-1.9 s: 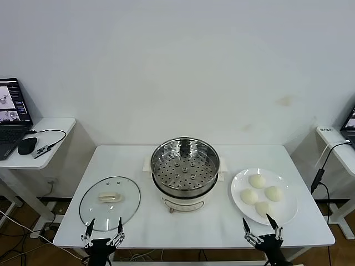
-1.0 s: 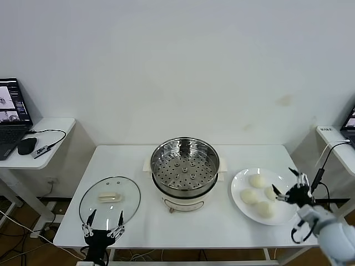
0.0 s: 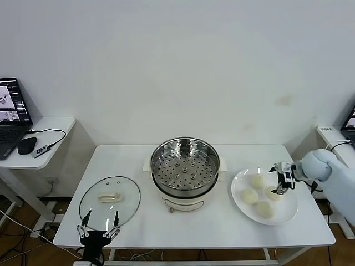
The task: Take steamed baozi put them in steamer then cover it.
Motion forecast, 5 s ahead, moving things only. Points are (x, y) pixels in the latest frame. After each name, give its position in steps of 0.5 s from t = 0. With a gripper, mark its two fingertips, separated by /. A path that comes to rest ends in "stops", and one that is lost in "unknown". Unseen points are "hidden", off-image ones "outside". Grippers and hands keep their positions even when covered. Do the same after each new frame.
white baozi: (257, 181) (257, 181) (257, 181) (257, 181) (260, 169) (250, 152) (226, 139) (209, 144) (193, 149) (183, 153) (182, 154)
robot's left gripper: (92, 209)/(118, 210) (90, 209)/(116, 210) (89, 209)/(115, 210) (89, 209)/(115, 210) (94, 207)/(120, 209) (98, 204)/(123, 207) (93, 202)/(118, 205) (85, 203)/(111, 205) (84, 204)/(110, 206) (85, 204)/(111, 206) (85, 201)/(111, 203)
robot's right gripper: (270, 173)/(271, 192) (263, 173)/(266, 191) (259, 174)/(261, 189) (260, 176)/(261, 188) (263, 167)/(265, 180) (253, 143)/(255, 157) (213, 128)/(217, 143) (184, 139)/(193, 150) (180, 146)/(191, 155) (177, 149)/(191, 157) (182, 141)/(197, 153)

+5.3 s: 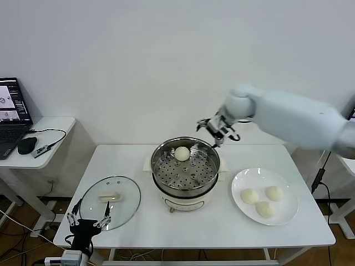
white baozi: (249, 196) (249, 196) (249, 196) (249, 196) (249, 196) (250, 190) (246, 168) (220, 149) (184, 151) (177, 158) (170, 165)
robot's right gripper: (202, 132)/(215, 149) (248, 152)/(254, 172) (257, 178)/(262, 198) (253, 186)/(257, 205) (249, 189)/(252, 205) (250, 189)/(252, 202) (251, 161)/(252, 176) (220, 137)/(221, 152) (180, 147)/(181, 161) (170, 159)/(170, 173) (169, 159)/(171, 177)

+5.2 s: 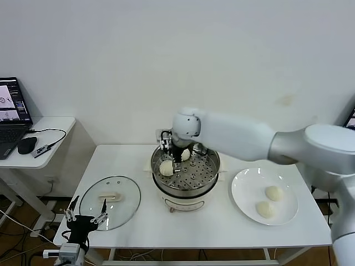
white baozi: (265, 209) (265, 209) (265, 209) (265, 209) (265, 209) (265, 208) (264, 197) (251, 165) (226, 146) (200, 161) (183, 174)
robot's left gripper: (80, 194)/(106, 198) (84, 194)/(110, 197) (87, 197)/(113, 201) (87, 200)/(112, 203) (85, 201)/(110, 205) (85, 201)/(110, 204) (84, 200)/(110, 203) (85, 198)/(111, 202) (79, 198)/(106, 201) (77, 198)/(103, 201) (76, 199)/(103, 202)
robot's right gripper: (172, 155)/(175, 173) (206, 147)/(212, 166) (250, 164)/(257, 184) (264, 188)/(271, 209) (266, 199)/(273, 218) (263, 202)/(268, 217) (265, 195)/(269, 210) (258, 160)/(261, 176) (218, 137)/(222, 152) (186, 155)/(195, 169) (177, 170)/(190, 181)

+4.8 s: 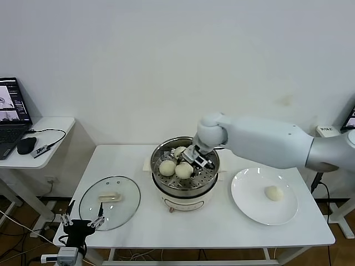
white baozi: (184, 170) (183, 179) (184, 181) stops
white baozi: (274, 193) (274, 193) (274, 193) (274, 193) (274, 193) (274, 193) (274, 193) (274, 193) (274, 193) (273, 192) (277, 186)
robot's left gripper: (76, 199)/(103, 201) (77, 200)/(103, 202) (77, 200)/(104, 202) (78, 197)/(105, 199) (82, 193)/(108, 197) (84, 194)/(110, 198) (83, 196)/(108, 200) stops
robot's right gripper: (179, 166)/(191, 178) (178, 175)/(192, 185) (175, 176)/(194, 187) (183, 154)/(200, 168) (225, 143)/(234, 162) (269, 165)/(274, 185) (287, 181)/(291, 201) (279, 182)/(281, 200) (274, 184)/(277, 202) (273, 186)/(275, 201) (277, 180)/(279, 194)

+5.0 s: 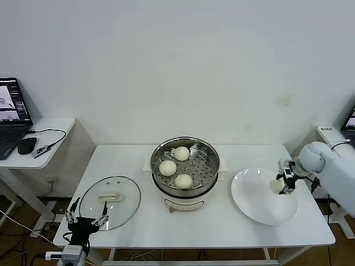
white baozi: (277, 186) (265, 159) (225, 146) (203, 154) (199, 162) (199, 166) stops
robot's left gripper: (81, 196)/(107, 200) (84, 193)/(110, 197) (77, 191)/(104, 195) (74, 192)/(101, 195) (73, 191)/(100, 194) (72, 191)/(99, 194) (73, 190)/(100, 193) (76, 191)/(102, 194) (79, 191)/(104, 196) (79, 180)/(97, 192) (94, 186)/(102, 201)
robot's right gripper: (277, 180)/(279, 194) (265, 154)/(267, 168) (225, 136)/(226, 152) (203, 149)/(203, 164) (201, 157)/(201, 171) (202, 155)/(201, 173) (203, 146)/(201, 165) (217, 137)/(207, 156) (241, 134)/(222, 147) (286, 163)/(262, 167) (314, 188)/(288, 187)

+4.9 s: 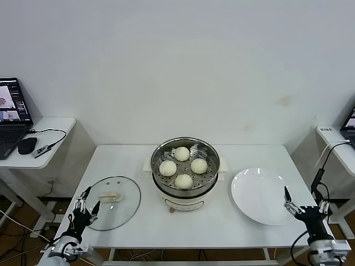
glass lid with cream handle: (110, 203) (110, 203) (110, 203) (110, 202) (110, 197) (108, 187) (106, 176) (111, 166) (143, 160) (167, 156) (180, 161)
robot's left gripper: (92, 185)/(101, 199) (99, 183)/(105, 198) (104, 179)/(110, 194) (105, 177)/(111, 189) (108, 180)/(110, 184) (104, 178)/(104, 179) (90, 165)/(91, 166) (108, 147)/(109, 149) (142, 141)/(142, 142) (168, 136)/(168, 138) (183, 141)/(183, 142)
robot's right gripper: (311, 185)/(285, 185) (317, 197)/(290, 196) (315, 203)/(289, 201) (310, 205)/(285, 203) (304, 204)/(279, 203) (302, 204)/(277, 204) (299, 203)/(274, 203) (293, 204)/(269, 205) (285, 204)/(260, 207) (279, 205)/(256, 209) (277, 206)/(254, 210)

